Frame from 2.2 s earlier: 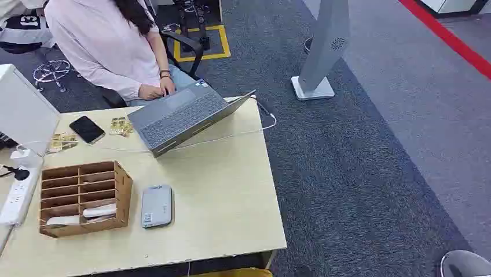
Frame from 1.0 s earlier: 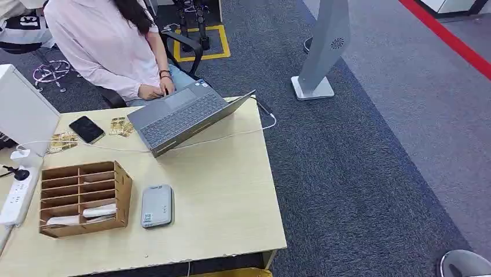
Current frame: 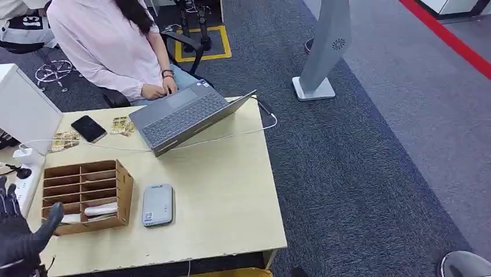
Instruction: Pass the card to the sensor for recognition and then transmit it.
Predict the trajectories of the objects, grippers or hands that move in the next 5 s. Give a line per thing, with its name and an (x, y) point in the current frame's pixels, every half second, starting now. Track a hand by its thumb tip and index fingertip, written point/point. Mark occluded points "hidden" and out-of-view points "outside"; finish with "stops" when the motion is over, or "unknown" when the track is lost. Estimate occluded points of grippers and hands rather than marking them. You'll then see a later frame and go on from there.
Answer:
yellow printed card: (118, 125) (118, 125) (91, 115) (68, 107) hidden hidden hidden hidden hidden hidden hidden
gray robot hand: (58, 205)/(13, 186) (61, 103)/(4, 73) (67, 107)/(34, 58) (78, 110)/(55, 75) (80, 104)/(72, 94) (99, 118)/(97, 113) (124, 136)/(123, 132) (142, 158)/(141, 154) (149, 181)/(149, 177) (157, 190)/(155, 185) (156, 183)/(155, 179)
human hand on the left: (163, 89)/(166, 93) (121, 116)/(114, 127) (89, 104)/(84, 112) (69, 96)/(59, 100) (74, 96)/(63, 102) (136, 74)/(133, 80) (156, 78)/(158, 83) (160, 84)/(163, 90) stops
human hand on the right: (166, 93)/(171, 96) (170, 91)/(175, 93) (174, 88)/(179, 90) (175, 88)/(180, 90) (175, 88)/(180, 90) (171, 90)/(176, 92) (167, 91)/(173, 93) stops

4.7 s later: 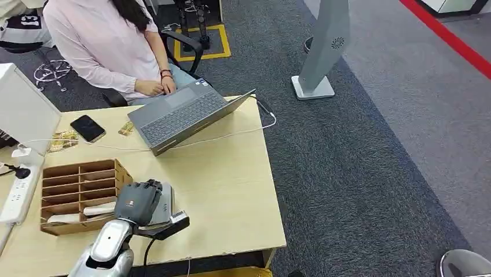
yellow printed card: hidden hidden hidden hidden hidden (94, 99) (102, 112) (108, 120) stops
gray robot hand: (160, 189)/(157, 184) (154, 180)/(153, 175) (140, 160)/(139, 155) (114, 141)/(111, 135) (67, 87)/(61, 81) (74, 103)/(59, 69) (85, 122)/(66, 77) (102, 154)/(85, 111) (120, 194)/(109, 154) (134, 220)/(126, 183) (137, 227)/(132, 190)
human hand on the left: (160, 84)/(164, 90) (162, 84)/(166, 90) (160, 79)/(164, 83) (117, 107)/(115, 115) (72, 101)/(64, 109) (80, 99)/(80, 106) (99, 103)/(99, 112) (112, 107)/(109, 119) (116, 108)/(113, 120) (117, 109)/(114, 122) (115, 110)/(112, 124)

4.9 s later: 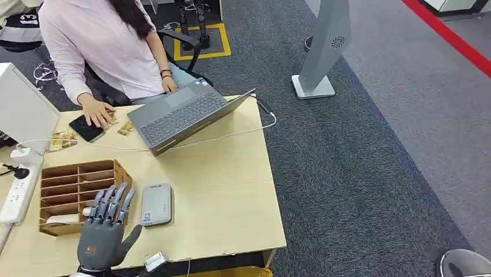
yellow printed card: (109, 117) (109, 117) (109, 117) (109, 117) (109, 117) (109, 117) (109, 117) (109, 118) (109, 119) (102, 112) (77, 88)
gray robot hand: (139, 227)/(133, 190) (127, 232)/(125, 192) (117, 230)/(113, 189) (111, 233)/(107, 190) (107, 234)/(103, 191) (105, 234)/(101, 191) (103, 229)/(100, 202) (98, 214)/(97, 206) (94, 196)/(92, 190) (86, 162)/(83, 155) (71, 89)/(64, 80)
human hand on the left: (115, 110)/(112, 124) (116, 110)/(111, 124) (116, 109)/(110, 124) (117, 109)/(110, 124) (117, 109)/(110, 124) (117, 109)/(110, 124) (117, 109)/(110, 124) (116, 109)/(110, 124) (115, 109)/(110, 124) (104, 103)/(100, 116) (71, 80)/(65, 86)

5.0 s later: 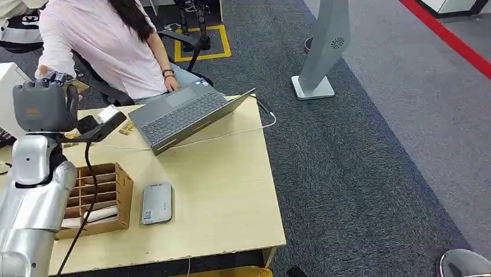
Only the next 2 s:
yellow printed card: (76, 87) (87, 98) (98, 109) (110, 119) (110, 119)
gray robot hand: (72, 87)/(65, 78) (60, 113)/(43, 102) (47, 138)/(22, 126) (35, 164)/(0, 149) outside
human hand on the left: (71, 80)/(64, 86) (84, 80)/(79, 86) (98, 80)/(94, 85) (111, 80)/(109, 85) (81, 23)/(75, 24)

